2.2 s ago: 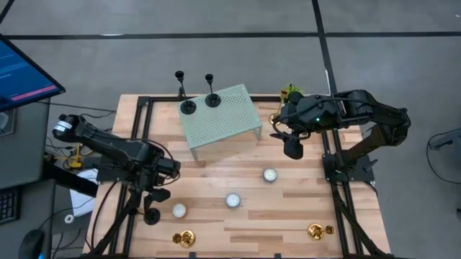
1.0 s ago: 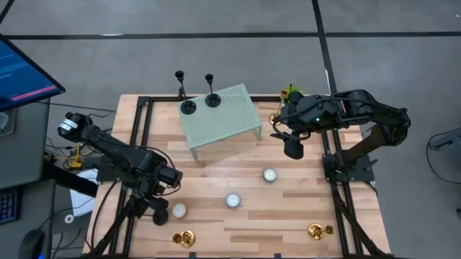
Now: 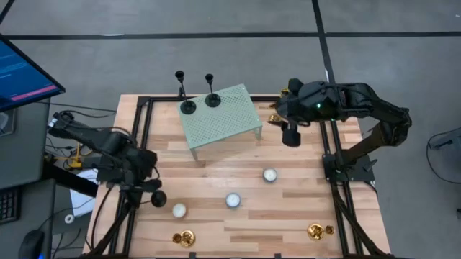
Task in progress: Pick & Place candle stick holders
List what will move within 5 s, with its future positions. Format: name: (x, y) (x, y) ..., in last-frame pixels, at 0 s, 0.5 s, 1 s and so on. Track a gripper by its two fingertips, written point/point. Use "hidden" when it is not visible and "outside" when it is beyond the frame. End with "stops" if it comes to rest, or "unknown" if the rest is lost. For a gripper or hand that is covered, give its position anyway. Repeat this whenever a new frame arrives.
black candlestick holder: (145, 202) (163, 191) (181, 175) (199, 159) (207, 151) (208, 149) (209, 149) (210, 147) (214, 145) (223, 127) (228, 85)
robot's left gripper: (132, 208)/(134, 208) (153, 198)/(154, 197) (183, 173)/(184, 172) (196, 165)/(196, 164) (199, 159)/(200, 158) (201, 159)/(202, 158) (202, 159)/(202, 158) (205, 152)/(206, 148) (203, 143)/(205, 136) (202, 140)/(203, 133) (186, 117)/(186, 117)
robot's right gripper: (268, 121)/(270, 107) (239, 117)/(241, 104) (214, 138)/(212, 125) (211, 148)/(207, 135) (214, 154)/(210, 141) (211, 152)/(207, 141) (211, 148)/(211, 148) (211, 147)/(211, 147) (219, 145)/(219, 145) (230, 139)/(230, 139) (241, 71)/(241, 71)

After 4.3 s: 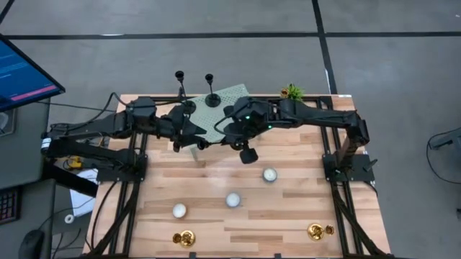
black candlestick holder: (220, 144) (226, 102) (231, 60) (233, 61) (233, 73) (230, 78) (231, 79) (232, 77) (233, 73) (234, 78) (235, 78)
robot's left gripper: (203, 140)/(204, 133) (195, 131)/(194, 129) (169, 98)/(169, 98) (150, 86)/(150, 86) (148, 83)/(148, 83) stops
robot's right gripper: (222, 143)/(222, 143) (239, 99)/(239, 99) (234, 56)/(234, 56) (234, 63)/(234, 63) (231, 76)/(231, 76) (228, 79)/(228, 79) (229, 79)/(229, 79) (230, 78)/(230, 78) (233, 73)/(233, 73) (230, 79)/(230, 79) (233, 79)/(233, 79)

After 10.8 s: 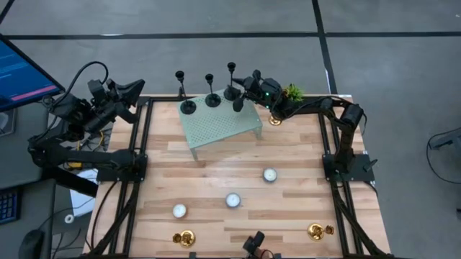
tall gold candlestick holder: (279, 107) (279, 107) (279, 107) (279, 107) (279, 107) (279, 107) (281, 100) (267, 96) (250, 92) (240, 90) (242, 90)
robot's right gripper: (227, 85)/(231, 79) (232, 86)/(238, 76) (267, 89)/(276, 79) (285, 125)/(295, 118) (277, 109)/(288, 104) (274, 105)/(281, 101) (279, 98)/(279, 98) (275, 71)/(275, 71) (238, 88)/(238, 88) (238, 88)/(238, 88) (241, 85)/(241, 85)

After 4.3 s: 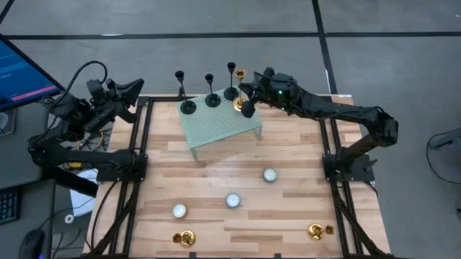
robot's left gripper: (146, 80)/(146, 80) (146, 80)/(146, 80) (146, 80)/(146, 80) (146, 80)/(146, 80) (146, 80)/(146, 80) (152, 91)/(153, 93) (173, 131)/(171, 138) (173, 132)/(172, 138) (173, 132)/(172, 139) (173, 131)/(171, 139) (174, 128)/(172, 135)
robot's right gripper: (239, 86)/(239, 86) (240, 88)/(240, 88) (241, 86)/(241, 86) (242, 87)/(243, 86) (241, 92)/(246, 85) (278, 116)/(285, 106) (309, 167)/(316, 159) (303, 195)/(308, 184) (332, 220)/(341, 210) (336, 243)/(346, 233) (336, 244)/(345, 233)

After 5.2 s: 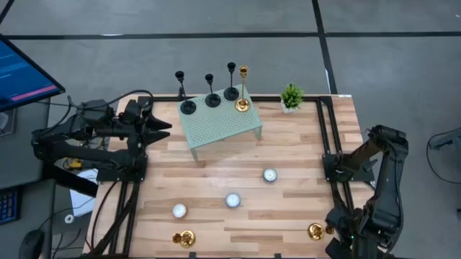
gold candlestick holder: (321, 231) (321, 231) (321, 231) (321, 231) (319, 230) (308, 217) (291, 197) (273, 172) (256, 141) (239, 114) (230, 105)
robot's right gripper: (337, 249)/(346, 237) (327, 243)/(336, 232) (322, 238)/(331, 228) (322, 236)/(328, 229) (322, 233)/(326, 228) (306, 222)/(309, 217) (286, 197)/(289, 192) (271, 169)/(274, 164) (255, 138)/(258, 133) (242, 112)/(245, 107) (228, 107)/(230, 102)

